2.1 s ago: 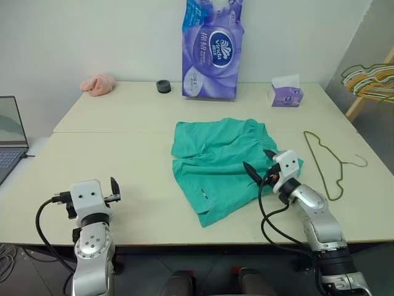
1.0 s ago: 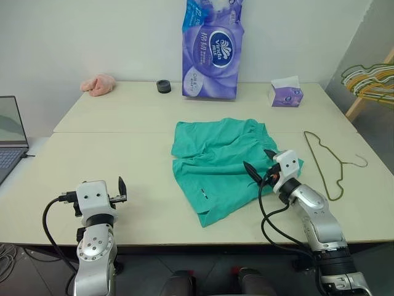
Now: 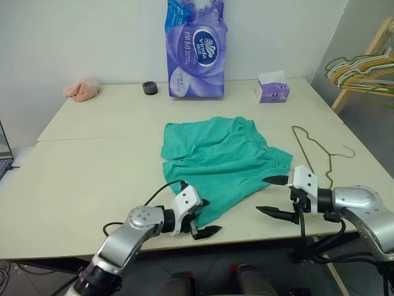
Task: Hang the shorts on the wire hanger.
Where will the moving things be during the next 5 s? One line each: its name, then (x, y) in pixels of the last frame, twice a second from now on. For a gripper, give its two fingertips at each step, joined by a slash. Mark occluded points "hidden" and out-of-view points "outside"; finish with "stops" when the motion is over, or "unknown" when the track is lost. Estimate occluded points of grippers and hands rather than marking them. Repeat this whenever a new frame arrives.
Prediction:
green shorts: (217, 163) (210, 160) (201, 155) (198, 151) (195, 150) (192, 149) (189, 140) (186, 118) (183, 96) (154, 33) (167, 135)
olive green wire hanger: (319, 157) (314, 155) (309, 153) (310, 153) (308, 153) (305, 153) (304, 151) (300, 147) (296, 142) (297, 145) (301, 149)
left gripper: (222, 228)/(210, 203) (199, 207)/(192, 194) (174, 189)/(172, 187) (166, 176)/(164, 174) (159, 169)/(157, 167) (156, 167)/(154, 165) (147, 147)/(145, 145) (139, 105)/(137, 102) (130, 62)/(128, 58) outside (124, 232)/(123, 230)
right gripper: (255, 207)/(262, 180) (262, 194)/(266, 167) (264, 181)/(264, 158) (248, 178)/(246, 164) (247, 184)/(246, 163) (241, 175)/(236, 159) (232, 151)/(229, 146) (228, 109)/(226, 105) (223, 67)/(222, 63) outside (227, 183)/(226, 181)

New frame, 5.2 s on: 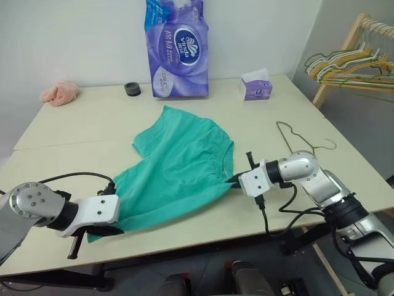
green shorts: (172, 176) (176, 187) (179, 196) (182, 205) (178, 206) (173, 208) (176, 208) (173, 209) stops
olive green wire hanger: (302, 150) (305, 152) (306, 152) (308, 153) (303, 151) (294, 149) (294, 152) (277, 133) (228, 134) (204, 137) (197, 136)
left gripper: (124, 232)/(123, 230) (135, 237)/(135, 224) (146, 234)/(147, 209) (158, 231)/(160, 194) (178, 198)/(175, 166) (191, 183)/(188, 153) (191, 180)/(186, 150) (168, 143)/(155, 123) (161, 156)/(151, 140) (166, 176)/(160, 159) (169, 177)/(167, 171)
right gripper: (227, 183)/(226, 181) (238, 185)/(238, 174) (246, 177)/(248, 156) (255, 169)/(259, 138) (280, 155)/(295, 136) (299, 157)/(320, 146) (298, 158)/(306, 153) (289, 131)/(291, 128) (246, 125)/(246, 122) (223, 126)/(223, 123) (217, 125)/(217, 122)

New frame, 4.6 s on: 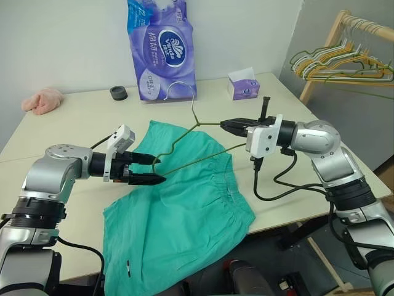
olive green wire hanger: (201, 137) (196, 136) (204, 143) (212, 150) (211, 159) (211, 160) (239, 165) (264, 172) (267, 176) (259, 178) (238, 170)
left gripper: (167, 179)/(161, 162) (169, 177)/(168, 174) (171, 177)/(170, 174) (174, 176)/(172, 173) (172, 180)/(171, 177) (173, 175)/(172, 170) (160, 174)/(153, 163) (153, 178)/(143, 160) (157, 178)/(148, 157) (155, 173)/(145, 151) (154, 168)/(142, 147)
right gripper: (220, 126)/(220, 123) (217, 125)/(217, 121) (230, 146)/(232, 130) (244, 167)/(247, 139) (239, 171)/(240, 161) (239, 175)/(239, 171) (259, 190)/(260, 187) (277, 206)/(278, 203) (277, 211)/(278, 208) (270, 213)/(271, 211) (245, 203)/(246, 200)

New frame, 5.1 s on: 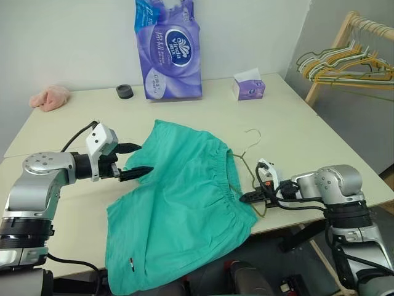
olive green wire hanger: (233, 168) (238, 149) (244, 153) (232, 141) (220, 146) (214, 152) (212, 153) (211, 148) (205, 132) (200, 121) (200, 121)
left gripper: (154, 168)/(142, 147) (148, 139)/(130, 121) (148, 138)/(130, 119) (164, 140)/(152, 117) (176, 149)/(173, 121) (180, 162)/(182, 138) (184, 163)/(182, 160) (183, 162)/(181, 159) (177, 151)/(175, 149) (174, 143)/(172, 141) (174, 144)/(172, 142)
right gripper: (239, 200)/(240, 197) (243, 182)/(244, 179) (250, 190)/(252, 187) (245, 175)/(247, 172) (242, 173)/(243, 170) (239, 174)/(240, 170) (239, 173)/(240, 169) (252, 166)/(254, 154) (267, 178)/(276, 153) (224, 202)/(240, 184) (219, 190)/(234, 180)

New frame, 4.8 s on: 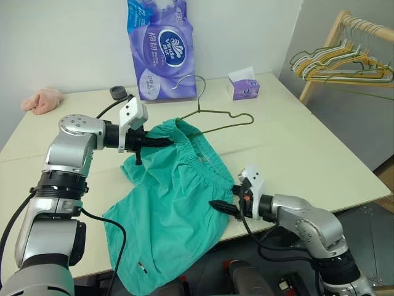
green shorts: (171, 204) (189, 197) (198, 197) (199, 201) (200, 202) (203, 201) (208, 199) (212, 195) stops
olive green wire hanger: (200, 120) (201, 123) (199, 131) (197, 139) (194, 149) (194, 156) (196, 164) (199, 162) (203, 161) stops
left gripper: (174, 142)/(172, 140) (173, 147)/(172, 145) (168, 156)/(166, 153) (164, 163)/(162, 160) (162, 169)/(160, 166) (161, 170)/(159, 167) (159, 174)/(158, 171) (166, 172)/(164, 170) (171, 172)/(169, 169) stops
right gripper: (209, 202)/(229, 188) (236, 173)/(242, 167) (248, 163)/(250, 161) (250, 166)/(252, 164) (251, 167)/(252, 164) (252, 162)/(254, 160) (248, 155)/(249, 152) (235, 163)/(238, 145) (229, 167)/(236, 137) (228, 169)/(235, 143) (225, 167)/(229, 147)

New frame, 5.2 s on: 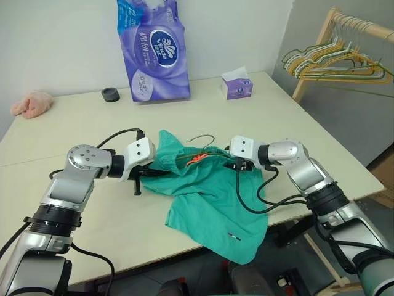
olive green wire hanger: (203, 162) (206, 162) (204, 164) (203, 164) (203, 164) (202, 163) (198, 159) (197, 158) (197, 155) (200, 153) (201, 152)
left gripper: (171, 173)/(169, 170) (174, 174)/(172, 171) (172, 177)/(170, 175) (171, 176)/(169, 174) (171, 176)/(169, 174) (169, 175)/(167, 173) (163, 172)/(154, 156) (161, 167)/(152, 152) (161, 162)/(152, 152) (161, 157)/(151, 147) (158, 155)/(147, 142)
right gripper: (223, 165)/(224, 149) (223, 169)/(225, 162) (222, 172)/(224, 164) (226, 181)/(228, 154) (225, 176)/(229, 157) (227, 171)/(229, 164) (226, 168)/(228, 165) (228, 170)/(229, 167) (231, 169)/(232, 166) (234, 168)/(235, 165) (236, 168)/(238, 165)

